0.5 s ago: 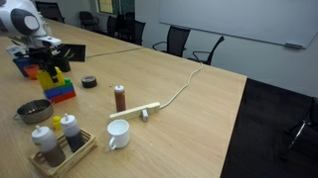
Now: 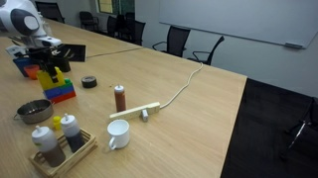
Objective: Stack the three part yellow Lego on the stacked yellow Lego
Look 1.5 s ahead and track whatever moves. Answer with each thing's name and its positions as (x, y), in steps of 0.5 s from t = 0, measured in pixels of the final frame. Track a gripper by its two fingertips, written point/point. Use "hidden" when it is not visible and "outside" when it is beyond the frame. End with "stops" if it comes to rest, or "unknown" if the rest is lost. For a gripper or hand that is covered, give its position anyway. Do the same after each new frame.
robot gripper: (56, 82)/(52, 78) (57, 81)/(51, 74) (59, 74)/(51, 67) (62, 64)/(52, 58)

